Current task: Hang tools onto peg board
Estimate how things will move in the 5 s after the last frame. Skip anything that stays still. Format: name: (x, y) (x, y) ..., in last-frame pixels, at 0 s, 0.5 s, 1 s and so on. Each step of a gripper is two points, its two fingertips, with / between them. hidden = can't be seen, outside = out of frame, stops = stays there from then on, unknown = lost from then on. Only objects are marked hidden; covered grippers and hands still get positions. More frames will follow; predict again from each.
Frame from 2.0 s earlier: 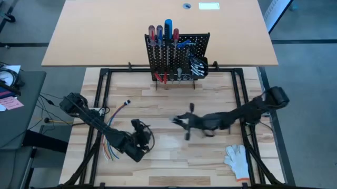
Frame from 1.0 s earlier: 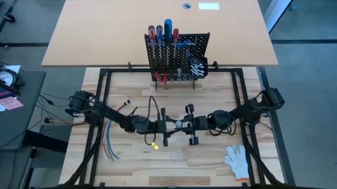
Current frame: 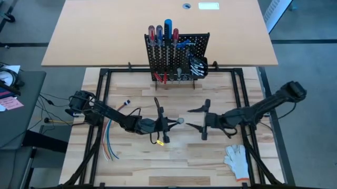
silver ratchet wrench: (180, 121) (180, 121) (182, 116) (182, 99) (182, 84) (183, 81) (183, 79) (183, 77) (185, 75) stops
robot's left gripper: (179, 122)/(179, 122) (178, 121)/(178, 121) (178, 120)/(178, 121) (165, 117)/(167, 123) stops
robot's right gripper: (185, 123)/(187, 111) (179, 123)/(181, 112) (179, 121)/(180, 116) (180, 99)/(183, 95) (180, 81)/(183, 78) (181, 78)/(185, 75) (181, 75)/(184, 72) (180, 76)/(185, 72) (180, 75)/(185, 71) (178, 77)/(182, 74) (180, 92)/(183, 87)

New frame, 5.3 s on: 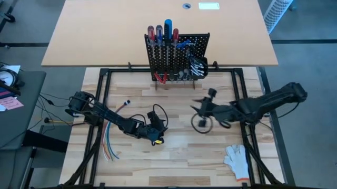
robot's left gripper: (166, 120)/(168, 127) (170, 129)/(170, 131) (157, 116)/(157, 116) (134, 110)/(134, 110) (132, 110)/(132, 110) (132, 113)/(132, 113) (133, 114)/(133, 114) (133, 114)/(133, 114) (133, 113)/(133, 113) (133, 107)/(133, 107) (133, 108)/(133, 108)
robot's right gripper: (190, 104)/(192, 99) (204, 126)/(204, 122) (202, 128)/(202, 126) (213, 122)/(212, 120) (218, 120)/(217, 118) (215, 117)/(214, 114) (211, 112)/(211, 110) (211, 111)/(211, 109) (211, 114)/(211, 112) (213, 118)/(212, 116) (213, 118)/(212, 116)

